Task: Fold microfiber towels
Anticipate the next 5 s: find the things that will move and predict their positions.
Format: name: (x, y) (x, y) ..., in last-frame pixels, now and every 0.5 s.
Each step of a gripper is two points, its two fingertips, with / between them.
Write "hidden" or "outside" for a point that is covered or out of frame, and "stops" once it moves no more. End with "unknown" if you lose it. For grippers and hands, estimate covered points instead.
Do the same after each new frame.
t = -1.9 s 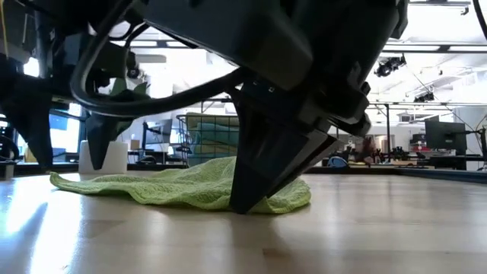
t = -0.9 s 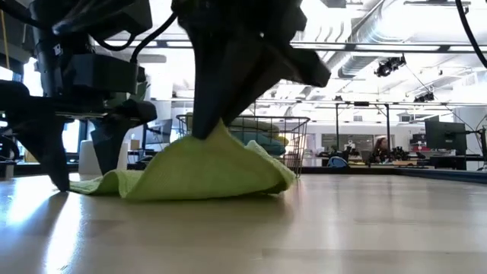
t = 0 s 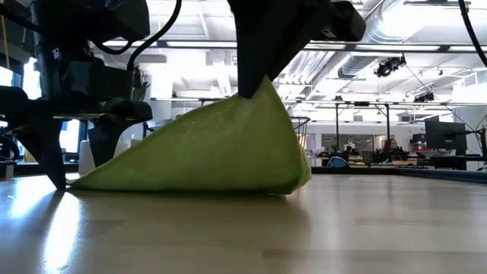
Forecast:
green microfiber towel: (213, 152) (211, 141) (210, 130) (218, 103) (227, 74) (253, 53) (269, 38) (276, 32) (257, 60) (237, 78) (242, 85)
robot's left gripper: (100, 185)/(62, 193) (95, 187)/(76, 192) (85, 154)/(84, 154) (149, 24)/(149, 24) outside outside outside outside outside outside (169, 4)/(169, 4)
robot's right gripper: (250, 99)/(250, 99) (246, 84)/(246, 84) (274, 72)/(274, 72) (307, 26)/(307, 26) outside outside outside outside outside outside outside

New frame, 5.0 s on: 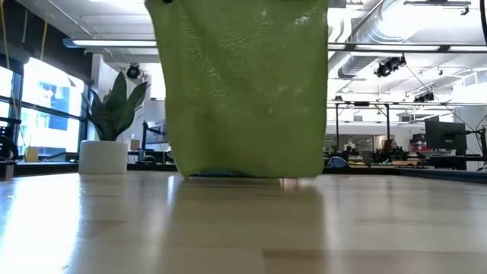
green microfiber towel: (242, 85) (227, 103) (234, 127) (242, 152) (250, 177) (247, 182) (245, 188) stops
robot's left gripper: (169, 4)/(169, 4) (87, 24)/(87, 24) (0, 94)/(0, 94) (128, 123)/(128, 123) (171, 136)/(171, 136) (165, 154)/(165, 154) (175, 148)/(168, 151) (149, 130)/(139, 125) (157, 164)/(152, 164) (163, 178)/(158, 180) (163, 188)/(157, 190)
robot's right gripper: outside (387, 27)/(387, 27) (443, 69)/(443, 69) (365, 119)/(365, 119) (344, 129)/(344, 129) (344, 152)/(344, 152) (358, 149)/(363, 149) (405, 91)/(418, 100) (383, 114)/(417, 144) (389, 175)/(448, 215) (373, 192)/(405, 211)

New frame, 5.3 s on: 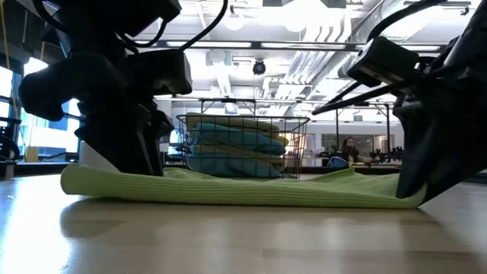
green microfiber towel: (243, 189) (297, 189) (275, 188) (230, 182) (180, 176) (147, 173) (114, 176) (99, 183) (97, 184) (121, 184) (221, 181)
robot's left gripper: (159, 190)/(151, 191) (178, 115)/(174, 105) outside outside outside outside outside outside outside outside outside
robot's right gripper: (400, 208)/(406, 211) (439, 188)/(440, 188) (381, 157)/(382, 157) (290, 129)/(290, 129) (236, 110)/(236, 110) (154, 109)/(154, 109) (87, 113)/(87, 113) (55, 129)/(63, 137) (58, 61)/(93, 100) (166, 164)/(191, 171) (291, 183)/(299, 174)

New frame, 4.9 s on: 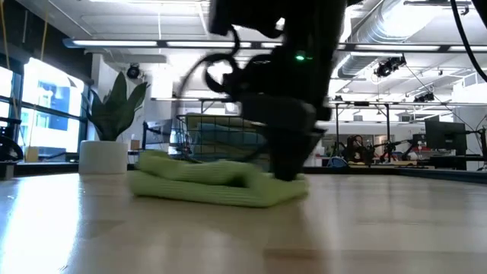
green microfiber towel: (218, 181) (236, 180) (236, 180) (238, 181) (248, 183) (255, 184) (256, 184) (263, 182) (250, 155) (212, 101) (222, 88)
robot's left gripper: outside outside (205, 86)/(201, 78) (232, 176)/(230, 176) (237, 194)/(234, 198) (249, 193)/(247, 195) (249, 192)/(248, 195) (254, 188)/(254, 188) (248, 72)/(248, 60) outside outside
robot's right gripper: (276, 193)/(286, 184) (313, 83)/(324, 87) (379, 116)/(398, 133) (345, 147)/(376, 172) (316, 158)/(347, 184) (297, 175)/(326, 203) (289, 179)/(315, 203) (300, 187)/(301, 188) (291, 145)/(291, 145) (228, 64)/(228, 64) (229, 40)/(230, 40)

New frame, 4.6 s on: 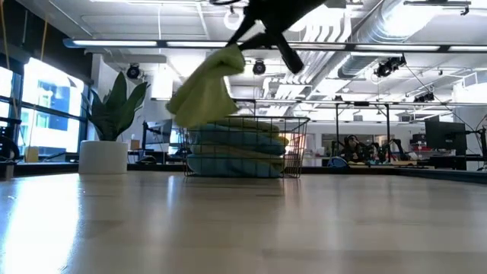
green microfiber towel: (205, 89) (226, 88) (239, 95) (238, 109) (236, 118) (234, 122) (234, 121) (234, 122) (234, 122) (234, 123) (235, 118)
robot's right gripper: (224, 56)/(224, 56) (235, 42)/(235, 42) (241, 76)/(241, 76) (241, 88)/(241, 88) (239, 116)/(239, 116) (235, 113)/(236, 114) (233, 104)/(245, 111) (245, 76)/(252, 77) (252, 118)/(251, 113) (246, 126)/(246, 120) (244, 117)/(245, 117)

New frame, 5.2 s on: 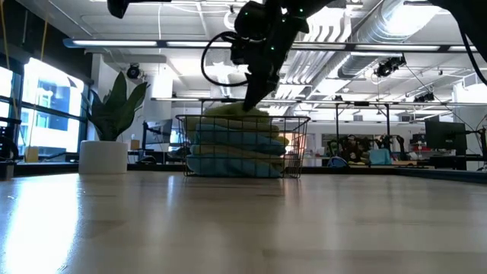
robot's left gripper: outside outside (178, 3)/outside outside outside (148, 14)/(142, 1) (146, 32)/(140, 18) (145, 58)/(142, 46) (143, 74)/(141, 64) (144, 94)/(145, 87) (142, 86)/(142, 78)
robot's right gripper: (244, 110)/(244, 110) (239, 108)/(241, 109) (245, 72)/(250, 76) (275, 11)/(279, 20) (292, 19)/(296, 37) (317, 58)/(322, 75) (333, 80)/(336, 96) (355, 85)/(353, 103) (358, 110)/(359, 124) (370, 144)/(370, 150) (379, 119)/(375, 130)

